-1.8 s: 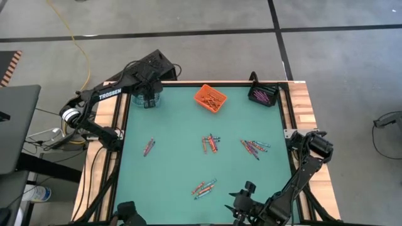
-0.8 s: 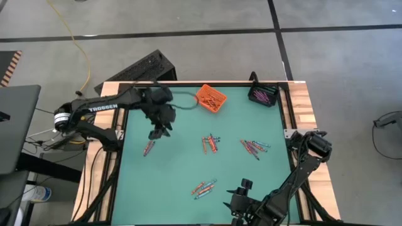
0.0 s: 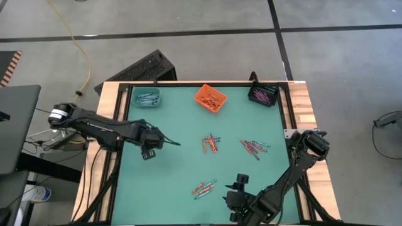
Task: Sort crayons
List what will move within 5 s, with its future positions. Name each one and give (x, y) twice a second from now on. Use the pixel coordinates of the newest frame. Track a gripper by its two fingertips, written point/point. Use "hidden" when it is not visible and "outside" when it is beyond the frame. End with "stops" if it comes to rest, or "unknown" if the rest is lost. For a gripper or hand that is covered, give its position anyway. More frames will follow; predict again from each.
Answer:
robot's left gripper: (149, 138)/(151, 143) (145, 138)/(148, 142) (147, 140)/(150, 143) (148, 141)/(150, 144) (149, 142)/(149, 143) (150, 140)/(150, 140) (159, 133)/(159, 134) (183, 140)/(183, 140) (190, 146)/(190, 146) (192, 147)/(192, 148) (187, 143)/(187, 143)
robot's right gripper: (223, 195)/(225, 185) (222, 193)/(224, 183) (222, 193)/(224, 183) (222, 193)/(224, 183) (222, 193)/(224, 183) (222, 193)/(224, 183) (221, 192)/(223, 183) (220, 177)/(224, 168) (216, 165)/(221, 157) (210, 154)/(212, 146) (210, 143)/(212, 135)

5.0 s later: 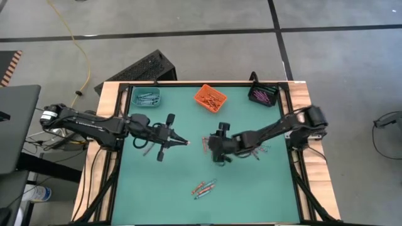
orange crayon: (188, 143) (193, 140) (201, 145) (204, 147) (205, 148) (204, 147) (204, 147) (205, 133) (210, 107) (210, 101) (208, 99)
robot's left gripper: (187, 143)/(187, 143) (193, 140)/(192, 140) (201, 145)/(201, 145) (203, 147)/(203, 147) (205, 148)/(205, 148) (205, 147)/(205, 147) (206, 146)/(205, 148) (204, 135)/(204, 143) (181, 130)/(182, 136) (157, 137)/(160, 143) (147, 145)/(150, 150)
robot's right gripper: (210, 143)/(212, 135) (205, 147)/(206, 138) (202, 149)/(203, 139) (202, 150)/(202, 141) (202, 149)/(202, 143) (202, 146)/(202, 146) (202, 147)/(202, 147) (203, 135)/(203, 135) (211, 105)/(211, 105) (212, 98)/(212, 98) (210, 100)/(210, 100)

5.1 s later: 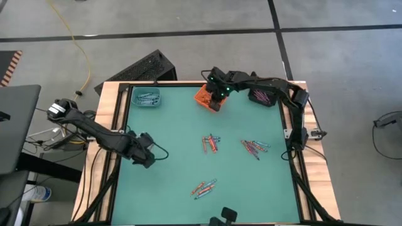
purple crayon: hidden hidden hidden hidden hidden hidden (183, 153) (187, 155) (189, 160) (195, 156) (203, 159)
robot's left gripper: (146, 147)/(149, 151) (145, 150)/(149, 154) (146, 150)/(149, 154) (149, 153)/(150, 154) (152, 153)/(153, 153) (166, 153)/(166, 153) (179, 155)/(179, 155) (185, 156)/(185, 156) (187, 160)/(187, 160) (194, 157)/(194, 157) (203, 158)/(203, 158)
robot's right gripper: (211, 101)/(211, 101) (214, 101)/(214, 101) (214, 102)/(216, 98) (217, 105)/(219, 100) (217, 110)/(219, 105) (228, 132)/(228, 126) (236, 153)/(235, 145) (217, 168)/(216, 161) (205, 164)/(204, 155) stops

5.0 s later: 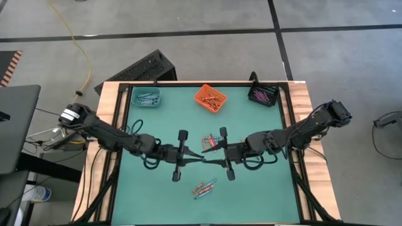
purple crayon: (203, 159) (206, 158) (205, 158) (210, 140) hidden hidden hidden hidden hidden hidden hidden
robot's left gripper: (203, 158)/(203, 158) (206, 159)/(206, 159) (206, 159)/(206, 159) (203, 150)/(203, 160) (196, 163)/(196, 172) (195, 169)/(195, 178) (195, 170)/(196, 178) (193, 177)/(194, 186) (193, 185)/(193, 193) stops
robot's right gripper: (204, 161)/(202, 153) (204, 161)/(203, 156) (204, 160)/(204, 160) (210, 141)/(210, 141) (240, 105)/(240, 105) (260, 93)/(260, 93) (264, 97)/(264, 97) (263, 97)/(264, 96) (263, 97)/(263, 96) (262, 98)/(263, 96) (259, 96)/(262, 91)

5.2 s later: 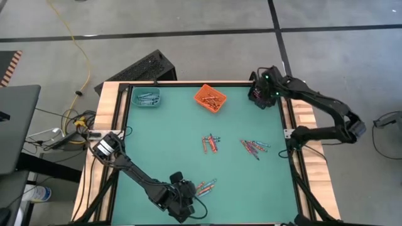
orange crayon: (198, 188) (198, 187) (198, 186) (197, 179) (197, 165) (203, 160) (214, 160) (221, 162) (227, 164) (232, 168) (232, 172)
robot's left gripper: (192, 187)/(195, 195) (192, 185)/(194, 191) (192, 185)/(192, 185) (191, 177)/(191, 177) (192, 167)/(192, 167) (199, 157)/(199, 157) (212, 159)/(212, 159) (215, 161)/(215, 162) (222, 164)/(222, 164) (225, 167)/(225, 167) (224, 171)/(224, 171)
robot's right gripper: (259, 94)/(262, 90) (255, 96)/(258, 91) (249, 103)/(252, 97) (243, 115)/(245, 109) (235, 140)/(235, 134) (229, 158)/(227, 151) (225, 163)/(224, 155) (226, 163)/(225, 155) (229, 164)/(227, 156) (227, 170)/(226, 165) (231, 174)/(230, 170)

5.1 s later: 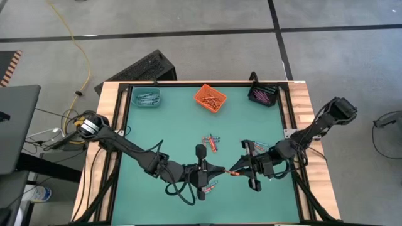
orange crayon: (232, 173) (232, 170) (226, 153) (218, 124) (211, 100) stops
robot's left gripper: (224, 170)/(224, 171) (225, 168)/(225, 168) (220, 158)/(221, 166) (194, 163)/(197, 172) (189, 166)/(192, 176) stops
robot's right gripper: (231, 174)/(230, 170) (231, 172)/(231, 171) (228, 166)/(228, 166) (213, 124)/(213, 124) (208, 94)/(208, 94) (208, 93)/(208, 93) (213, 97)/(214, 96) (213, 96)/(215, 93) (221, 111)/(222, 107) (243, 145)/(242, 141) (254, 158)/(252, 154)

